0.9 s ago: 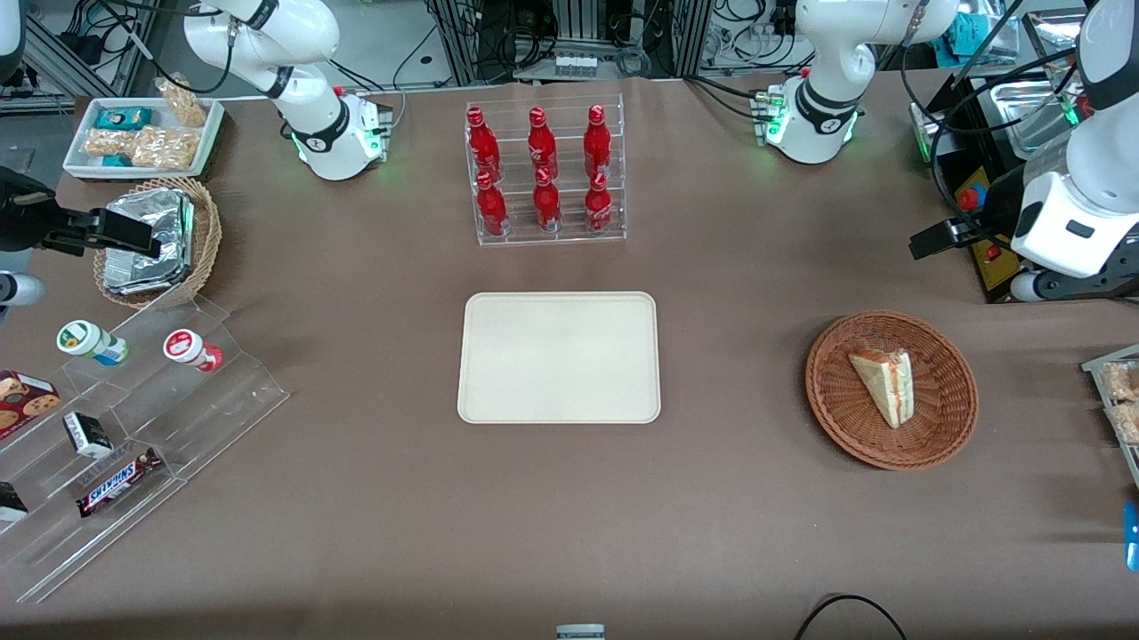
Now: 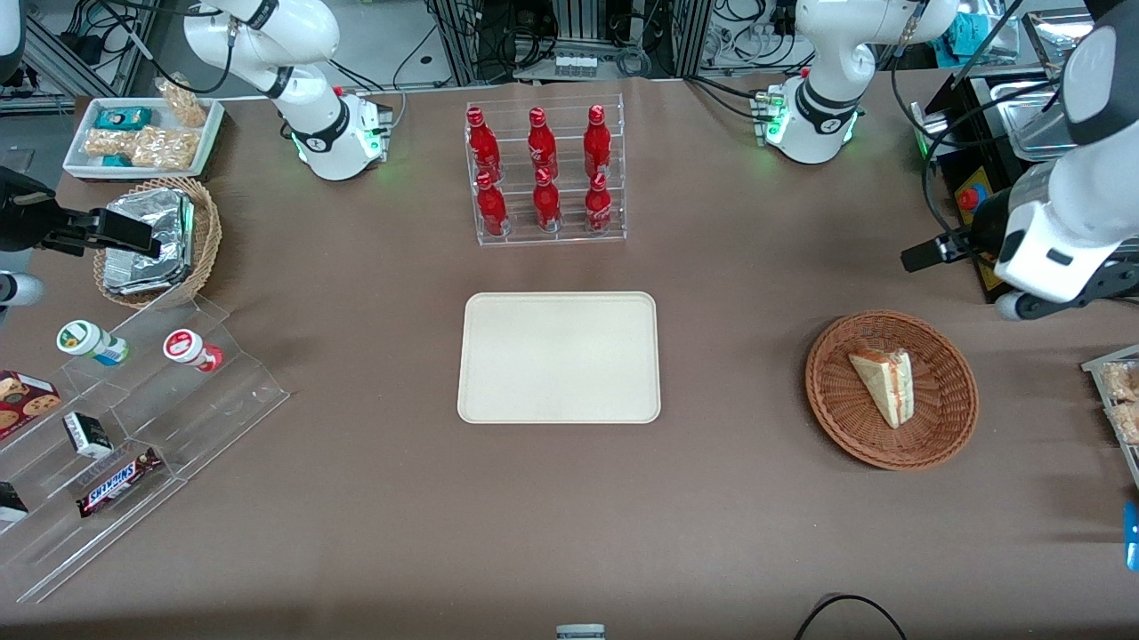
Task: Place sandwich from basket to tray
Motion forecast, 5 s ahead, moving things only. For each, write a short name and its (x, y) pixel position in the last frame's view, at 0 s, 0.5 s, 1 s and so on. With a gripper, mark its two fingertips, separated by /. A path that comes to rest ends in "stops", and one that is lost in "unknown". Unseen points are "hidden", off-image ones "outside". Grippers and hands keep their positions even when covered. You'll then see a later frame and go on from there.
triangular sandwich: (886, 382) (886, 382) (886, 382) (886, 382) (887, 383) (889, 385) (828, 374) (747, 359) (655, 346) (589, 342) (577, 346)
gripper: (908, 263)/(970, 241) (885, 290)/(944, 269) (875, 327)/(926, 306) (872, 346)/(917, 326) (870, 365)/(913, 344) (874, 369)/(898, 357) (880, 359)/(889, 355) (800, 329)/(810, 325) (643, 322)/(650, 320) (580, 322)/(588, 320) (562, 324)/(585, 319)

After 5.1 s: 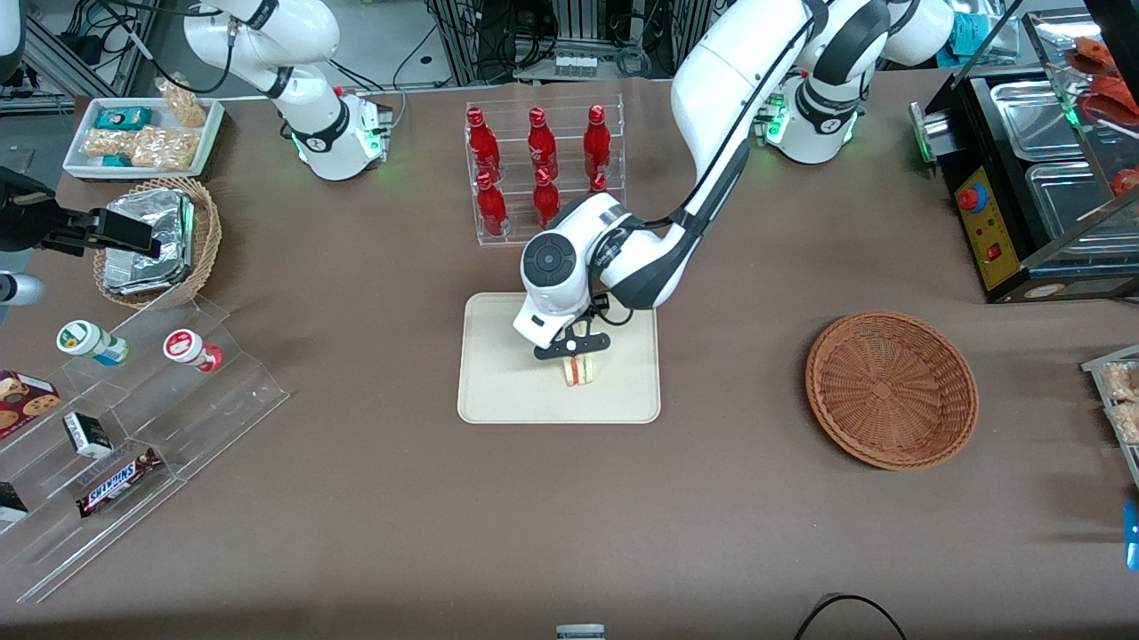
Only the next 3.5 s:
gripper: (557, 324)/(587, 319) (552, 334)/(602, 324) (729, 317)/(790, 296) (897, 274)/(966, 258) (921, 244)/(995, 233) (931, 239)/(1005, 223) (973, 232)/(1043, 212) (941, 237)/(1010, 220)

